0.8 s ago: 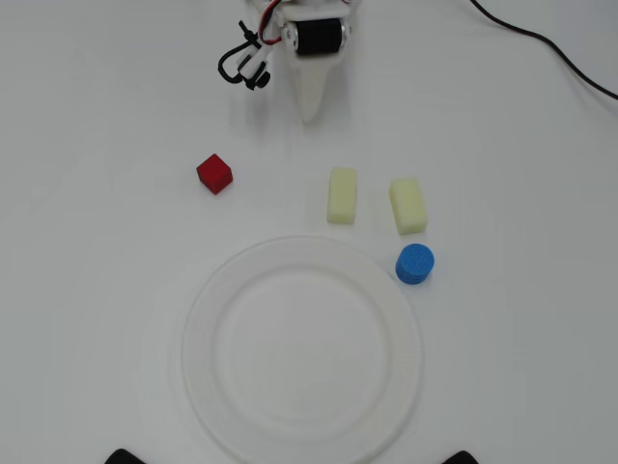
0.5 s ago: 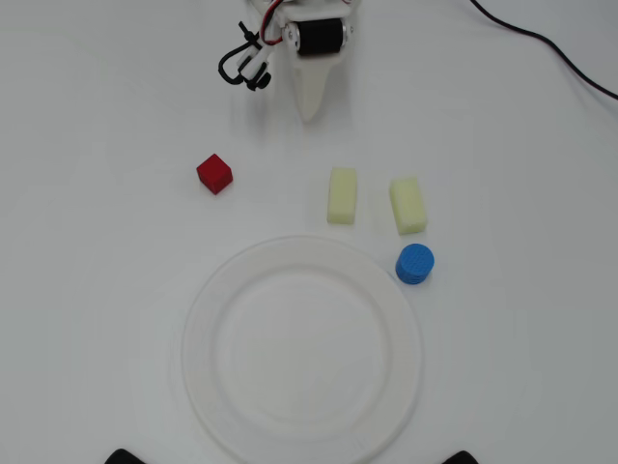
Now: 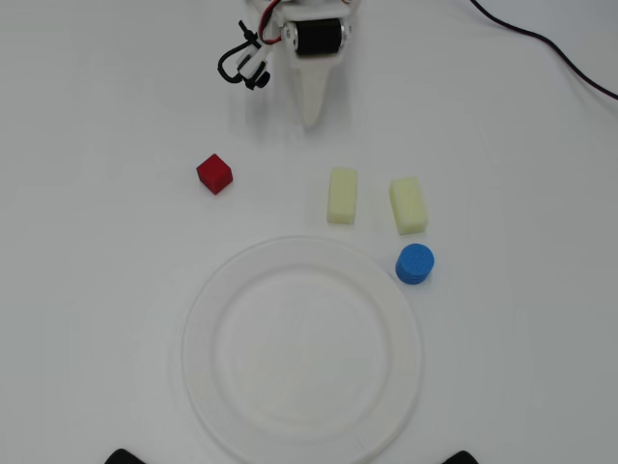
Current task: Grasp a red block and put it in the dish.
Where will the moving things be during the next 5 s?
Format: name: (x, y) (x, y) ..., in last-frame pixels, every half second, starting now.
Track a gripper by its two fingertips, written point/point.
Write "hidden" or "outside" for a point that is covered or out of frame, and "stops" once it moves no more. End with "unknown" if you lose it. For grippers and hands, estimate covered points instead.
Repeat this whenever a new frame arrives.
red block: (214, 174) (214, 174) (214, 174) (214, 174) (214, 174) (215, 175) (219, 165) (219, 155) (294, 172) (300, 239) (300, 290)
white robot gripper: (310, 126)/(309, 116) (274, 146)/(278, 121) (238, 166)/(246, 126) (191, 186)/(208, 142) (184, 198)/(205, 151) (195, 210)/(213, 159) (204, 189)/(216, 156) (209, 172)/(216, 149) (289, 190)/(292, 164) (298, 261)/(299, 233) (304, 298)/(303, 253)

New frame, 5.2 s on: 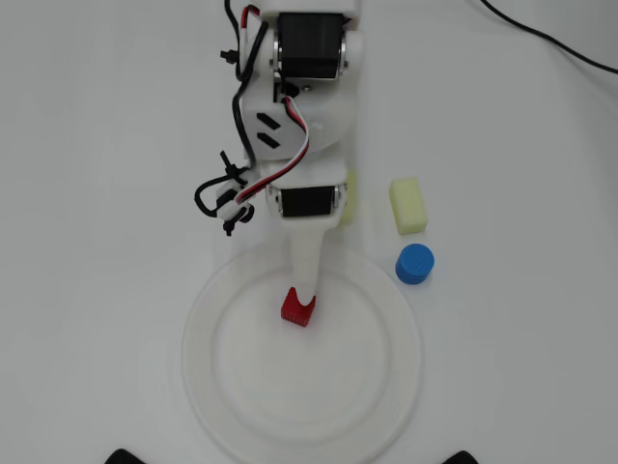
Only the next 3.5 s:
white robot gripper: (305, 304)/(304, 247) (308, 176)/(309, 124) (303, 140)/(305, 103) (303, 134)/(305, 114) (300, 120)/(301, 116) stops

